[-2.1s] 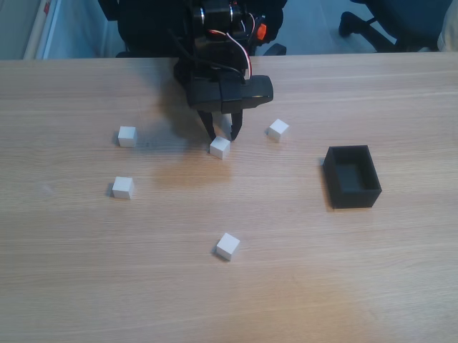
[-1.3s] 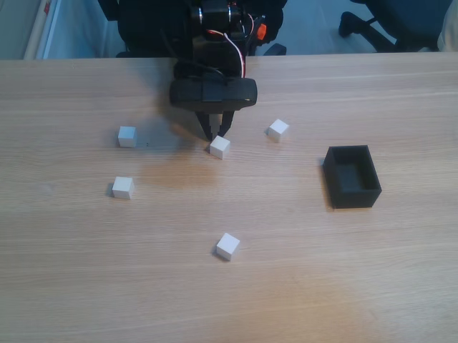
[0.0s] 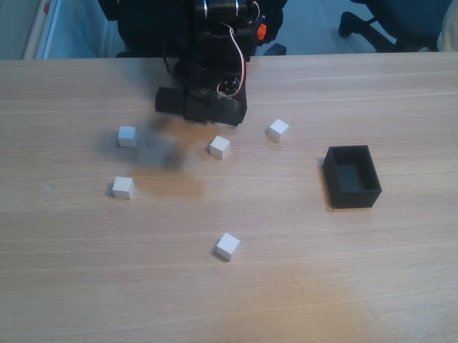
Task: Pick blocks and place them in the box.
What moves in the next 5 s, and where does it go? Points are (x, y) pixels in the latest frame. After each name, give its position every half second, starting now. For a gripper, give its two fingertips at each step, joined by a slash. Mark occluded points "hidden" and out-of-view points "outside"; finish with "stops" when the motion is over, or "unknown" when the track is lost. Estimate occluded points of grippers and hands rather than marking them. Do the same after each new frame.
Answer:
white cube: (220, 147) (220, 147) (220, 147) (218, 147) (220, 144) (333, 124) (346, 144) (354, 161) (355, 168) (356, 173) (356, 173)
gripper: (213, 119)/(235, 124) (215, 132)/(239, 140) (215, 144)/(238, 152) (212, 145)/(226, 151) (215, 146)/(222, 148) (293, 132)/(302, 131) (351, 138)/(360, 135) (351, 144)/(365, 141) (278, 116)/(287, 116) (257, 104)/(280, 108) (264, 121)/(287, 129)

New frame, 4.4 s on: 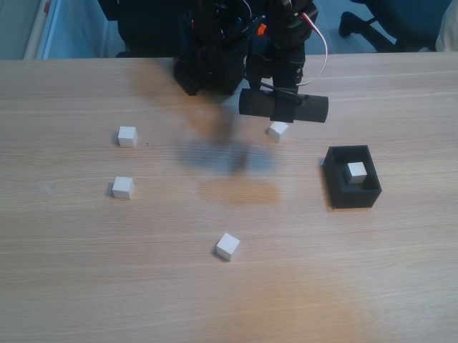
white cube: (278, 130) (278, 130) (278, 130) (278, 130) (277, 129) (276, 129) hidden (319, 136) (361, 157) (355, 183) (351, 180)
gripper: (258, 103)/(280, 106) (264, 119)/(287, 127) (268, 124)/(289, 135) (265, 123)/(278, 131) (269, 123)/(285, 134) (272, 125)/(278, 129) (283, 126)/(290, 128) (313, 138)/(321, 136) (360, 158)/(366, 153) (354, 173)/(371, 160) (260, 168)/(268, 165)

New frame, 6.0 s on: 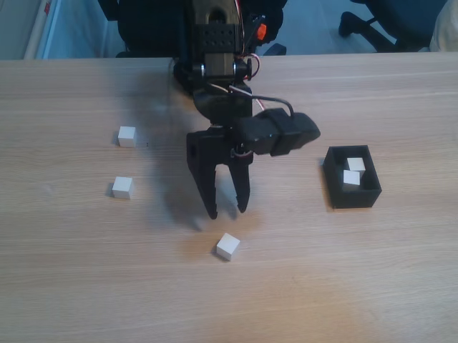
white cube: (228, 247) (228, 247) (228, 247) (228, 247) (229, 246) (244, 228) (280, 184) (316, 140) (360, 152) (354, 178) (354, 178)
gripper: (218, 224)/(240, 219) (210, 237)/(231, 230) (209, 249)/(230, 240) (212, 258)/(232, 249) (221, 261)/(237, 253) (219, 258)/(226, 254) (240, 227)/(247, 224) (312, 152)/(320, 148) (358, 163)/(369, 158) (325, 169)/(334, 167) (188, 141)/(204, 143)

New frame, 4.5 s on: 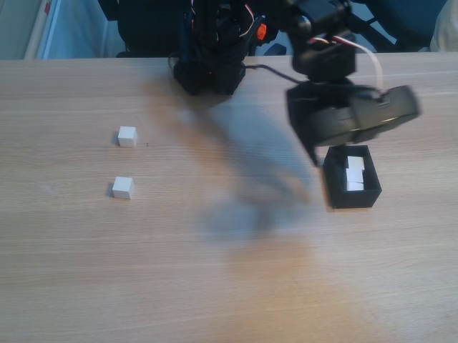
white cube: (123, 187) (123, 187) (123, 187) (123, 187) (123, 187) (123, 187) (124, 186) hidden hidden hidden (352, 171)
gripper: (325, 169)/(334, 167) (188, 141)/(204, 143) (131, 139)/(151, 144) (114, 170)/(138, 175) (109, 179)/(134, 184) (110, 190)/(133, 194) (115, 188)/(125, 190) (145, 180)/(154, 181) (277, 154)/(286, 152) (349, 141)/(357, 137) (367, 145)/(380, 140)

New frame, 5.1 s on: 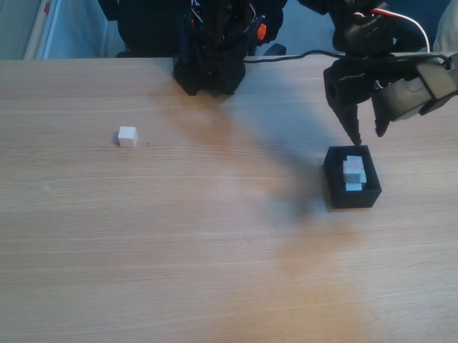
white cube: (352, 171) (346, 179) stops
white cube: (127, 136) (127, 136) (127, 136) (127, 136) (127, 136) (127, 136) (128, 137) (129, 139) (130, 141) (179, 142) (260, 144)
gripper: (365, 147)/(378, 141) (252, 131)/(252, 131) (154, 127)/(168, 131) (132, 117)/(150, 122) (119, 119)/(138, 123) (121, 126)/(141, 129) (119, 136)/(140, 139) (117, 141)/(137, 144) (121, 140)/(128, 141) (163, 164)/(172, 165) (298, 147)/(307, 145)

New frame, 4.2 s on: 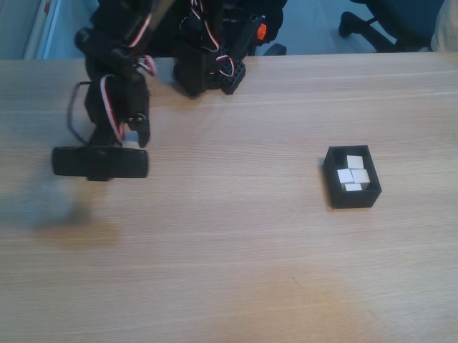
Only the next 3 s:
white cube: (131, 141) (211, 143) (292, 145) (372, 146) (357, 177) stops
gripper: (126, 148)/(134, 148) (216, 160)/(225, 160) (331, 144)/(339, 141) (367, 156)/(378, 151) (339, 158)/(341, 157) (246, 142)/(246, 142) (216, 146)/(216, 146)

